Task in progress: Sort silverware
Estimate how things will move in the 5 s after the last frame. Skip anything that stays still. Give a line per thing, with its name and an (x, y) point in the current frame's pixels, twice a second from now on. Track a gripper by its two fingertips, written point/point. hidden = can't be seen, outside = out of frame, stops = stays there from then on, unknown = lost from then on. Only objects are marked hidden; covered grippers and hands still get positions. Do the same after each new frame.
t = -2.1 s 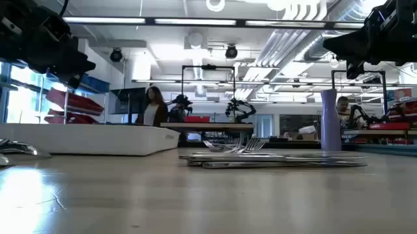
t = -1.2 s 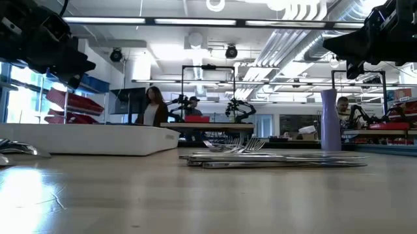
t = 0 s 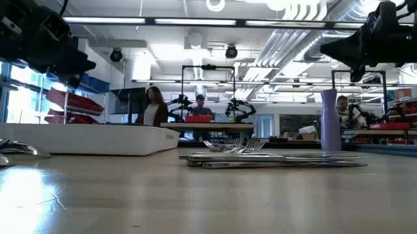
robot's left gripper: (95, 65)/(88, 59) (101, 69)/(96, 64) (104, 69)/(102, 62) (110, 62)/(109, 56) (109, 65)/(110, 60) (110, 56)/(111, 51) (110, 58)/(111, 53) (110, 58)/(111, 53) (110, 58)/(111, 53) (111, 54)/(111, 49) (111, 51)/(111, 45)
robot's right gripper: (319, 50)/(319, 50) (318, 43)/(318, 44) (284, 53)/(287, 63) (244, 85)/(255, 94) (225, 124)/(236, 126) (230, 142)/(241, 142) (236, 143)/(247, 143) (249, 144)/(259, 142) (235, 142)/(248, 143) (230, 145)/(244, 147) (235, 147)/(248, 148)

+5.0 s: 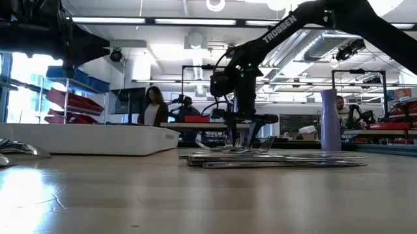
silver fork: (245, 147) (247, 147) (248, 148) (252, 148) (252, 148) (239, 143) (208, 131) (176, 119) (167, 124) hidden hidden
robot's right gripper: (235, 147)/(248, 148) (241, 148)/(243, 148) (243, 147)/(254, 147) (251, 151)/(265, 150) (249, 155)/(253, 155) (254, 135)/(254, 135) (178, 83)/(178, 83) (168, 100)/(168, 100) (163, 122)/(163, 122) (162, 127)/(165, 129) (169, 103)/(179, 108)

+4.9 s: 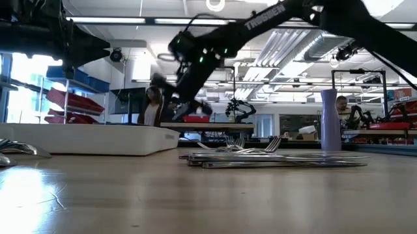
white cutlery tray: (86, 139) (86, 139) (86, 139) (86, 139) (86, 139) (88, 139) (91, 139) (96, 140) stops
robot's left gripper: (111, 52)/(111, 47) (111, 53)/(111, 47) (110, 54)/(111, 49) (110, 57)/(111, 51) (112, 65)/(113, 60) stops
robot's right gripper: (162, 113)/(172, 118) (156, 105)/(163, 110) (159, 112)/(159, 112) (163, 125)/(163, 125) (157, 129)/(157, 129) (169, 140)/(169, 140) (163, 136)/(163, 136) (179, 138)/(179, 138) (184, 132)/(184, 132) stops

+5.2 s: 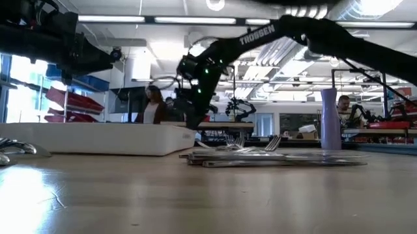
silver fork: (235, 146) (235, 146) (235, 146) (235, 146) (235, 146) (235, 146) (235, 146) (235, 146) (235, 147) (232, 137) (206, 118)
silver fork: (257, 149) (257, 149) (257, 149) (257, 149) (257, 149) (257, 149) (257, 149) (257, 149) (257, 149) (267, 150) (281, 151)
silver fork: (253, 150) (253, 150) (253, 150) (253, 150) (253, 150) (253, 150) (253, 150) (253, 150) (253, 150) (261, 150) (273, 150)
robot's left gripper: (114, 67)/(116, 62) (114, 67)/(116, 62) (114, 69)/(115, 65) (114, 70)/(116, 66) (114, 71)/(115, 66) (113, 72)/(115, 67) (113, 77)/(115, 73) (112, 81)/(114, 76) stops
robot's right gripper: (188, 133)/(188, 133) (186, 130)/(186, 130) (178, 135)/(178, 135) (174, 147)/(174, 147) (176, 124)/(176, 124) (184, 113)/(184, 113) (226, 102)/(227, 102) (234, 138)/(244, 136) (234, 153)/(243, 151) (250, 148)/(251, 148) (182, 103)/(182, 103)

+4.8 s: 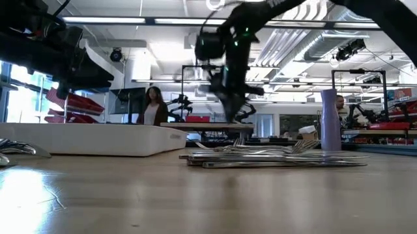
silver fork: (229, 121) (173, 113) (169, 120) (171, 123) hidden hidden hidden hidden hidden hidden hidden
silver fork: (221, 148) (221, 148) (221, 148) (221, 148) (221, 148) (221, 148) (221, 148) (221, 148) (216, 136) (210, 121) (196, 119)
robot's right gripper: (227, 122)/(227, 122) (171, 106)/(172, 106) (168, 117)/(168, 117) (172, 120)/(172, 120) (172, 120)/(173, 120) (168, 117)/(179, 122) (209, 98)/(219, 100) (225, 138)/(232, 139) (227, 153)/(230, 153) (225, 137)/(225, 137) (173, 101)/(173, 101)

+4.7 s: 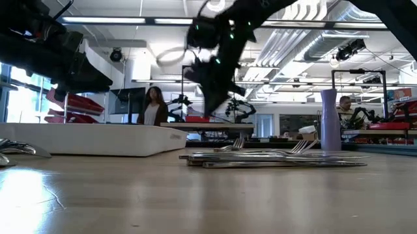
silver fork: (208, 115) (189, 122) (169, 128) hidden hidden hidden hidden hidden hidden hidden hidden
silver fork: (281, 151) (281, 151) (281, 151) (281, 151) (281, 151) (281, 151) (281, 151) (281, 151) (264, 138) (223, 103) (185, 83)
robot's right gripper: (205, 117)/(205, 117) (169, 111)/(169, 111) (168, 128)/(168, 128) (162, 135)/(164, 136) (162, 121)/(173, 126) (220, 106)/(230, 106) (276, 131)/(274, 131) (282, 161)/(280, 158) (270, 162)/(270, 160) (258, 123)/(258, 123) (185, 81)/(185, 81)

